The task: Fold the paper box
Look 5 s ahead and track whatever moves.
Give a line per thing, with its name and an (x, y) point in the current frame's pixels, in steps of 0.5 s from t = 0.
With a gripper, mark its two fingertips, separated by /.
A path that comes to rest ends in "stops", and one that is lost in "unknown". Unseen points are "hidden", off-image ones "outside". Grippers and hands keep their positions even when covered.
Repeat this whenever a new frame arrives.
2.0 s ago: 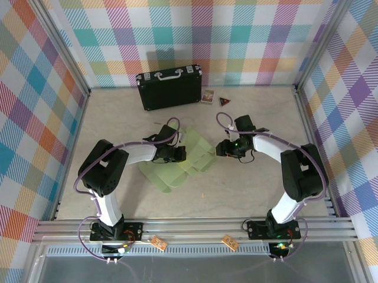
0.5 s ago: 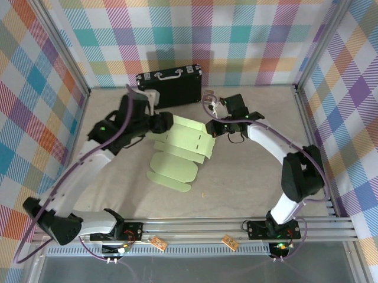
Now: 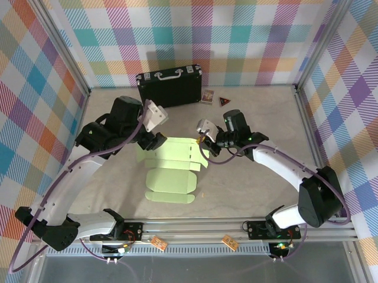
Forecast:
light green paper box blank: (172, 166) (174, 167) (176, 169) (177, 170) (175, 173) (175, 174) (176, 175) stops
robot's left gripper: (151, 121)/(163, 135) (169, 135)/(173, 150) (172, 142)/(173, 146) (172, 146)/(172, 146) (170, 149)/(170, 149) (171, 150)/(171, 151) stops
robot's right gripper: (198, 141)/(198, 141) (197, 140)/(197, 139) (196, 141)/(196, 140) (196, 142)/(197, 141) (207, 135)/(214, 123) (200, 146)/(204, 135) (191, 153)/(192, 143) (188, 152)/(188, 150) (188, 152)/(188, 149) (188, 151)/(188, 151) (190, 153)/(192, 138)

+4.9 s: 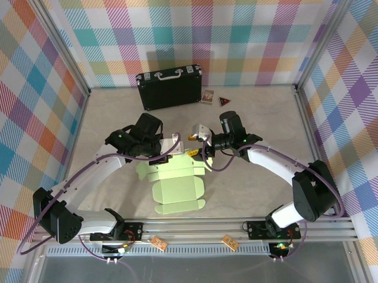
light green paper box blank: (176, 177) (177, 176) (179, 173) (181, 169) (183, 167) (185, 168) (186, 169) (191, 166) stops
robot's left gripper: (172, 153)/(172, 154) (173, 151)/(173, 151) (173, 144)/(173, 144) (169, 145)/(169, 145) (169, 144)/(169, 144) (171, 147)/(172, 147) (171, 148)/(171, 149) (163, 148)/(168, 154) (156, 157)/(162, 162) (157, 142)/(171, 147) (154, 159)/(167, 163)
robot's right gripper: (188, 153)/(189, 140) (201, 142)/(212, 128) (207, 151)/(221, 142) (209, 151)/(222, 143) (202, 158)/(212, 150) (187, 145)/(194, 137) (188, 137)/(188, 136) (196, 133)/(196, 133) stops

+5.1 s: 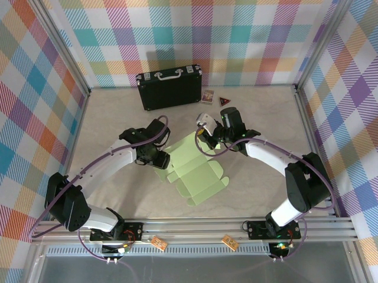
light green paper box blank: (191, 167) (185, 173) (188, 178) (189, 183) (188, 182) (188, 180) (188, 179) (187, 179) (188, 179) (192, 183) (194, 185)
robot's left gripper: (153, 159)/(164, 163) (156, 159)/(156, 159) (153, 167)/(154, 168) (150, 138)/(163, 150) (161, 142)/(174, 148) (168, 157)/(178, 161) (169, 151)/(180, 156) (168, 153)/(178, 155) (172, 160)/(181, 162) (168, 163)/(178, 167) (165, 160)/(175, 164)
robot's right gripper: (197, 134)/(197, 134) (196, 140)/(196, 140) (194, 145)/(194, 144) (195, 147)/(195, 146) (195, 148)/(195, 147) (194, 146)/(194, 146) (194, 147)/(194, 147) (195, 148)/(195, 148) (194, 148)/(194, 147) (195, 149)/(196, 138) (204, 125)/(215, 116)

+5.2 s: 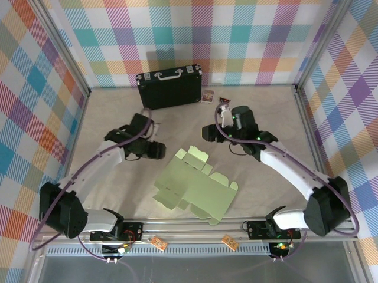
light green paper box blank: (194, 186) (194, 186) (194, 186) (194, 186) (211, 182) (221, 182) (221, 182) (221, 182) (221, 182) (222, 182) (226, 183)
robot's left gripper: (150, 151)/(162, 153) (121, 154)/(134, 150) (119, 159)/(132, 155) (118, 158)/(131, 155) (119, 159)/(132, 156) (121, 159)/(134, 157) stops
robot's right gripper: (202, 131)/(212, 129) (169, 155)/(183, 155) (169, 163)/(182, 163) (164, 164)/(176, 165) (179, 174)/(183, 174) (186, 174)/(189, 174) (187, 170)/(200, 168) (179, 170)/(192, 170) (184, 176)/(194, 175) (188, 177)/(196, 176) (191, 178)/(196, 178)

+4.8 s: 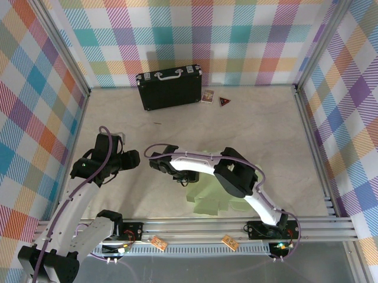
light green paper box blank: (223, 182) (231, 184) (238, 186) (246, 188) (249, 186) (245, 182) (229, 173) (219, 167) stops
robot's left gripper: (122, 159)/(136, 157) (123, 159)/(136, 157) (125, 160)/(138, 158) (137, 162)/(148, 160) (149, 163)/(160, 161) (169, 173)/(179, 173) (173, 173)/(183, 172) (175, 169)/(184, 167) (179, 171)/(189, 169) (181, 171)/(192, 169) (167, 169)/(180, 167)
robot's right gripper: (190, 177)/(197, 177) (196, 179)/(196, 179) (199, 176)/(199, 176) (212, 183)/(212, 183) (220, 180)/(220, 180) (210, 170)/(210, 170) (202, 165)/(202, 165) (192, 155)/(192, 155) (196, 157)/(196, 157) (197, 155)/(198, 156) (199, 149)/(208, 151)

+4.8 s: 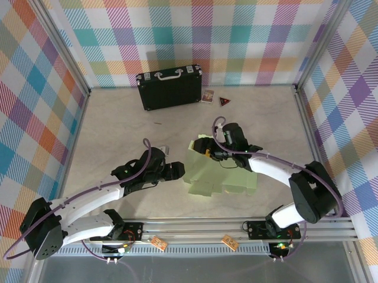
robot's left gripper: (170, 171)/(183, 169) (173, 176)/(185, 174) (184, 180)/(192, 179) (185, 182)/(189, 181) (189, 180)/(191, 180) (192, 183)/(192, 183) (192, 182)/(193, 182) (192, 182)/(192, 182) (191, 182)/(191, 182) (186, 177)/(195, 184) (176, 168)/(184, 169)
robot's right gripper: (193, 147)/(202, 151) (203, 165)/(208, 167) (202, 170)/(207, 171) (202, 170)/(206, 171) (201, 170)/(204, 170) (200, 168)/(203, 169) (198, 164)/(206, 167) (194, 145)/(203, 151) (191, 155)/(197, 159) (192, 159)/(196, 161) (194, 159)/(196, 160)

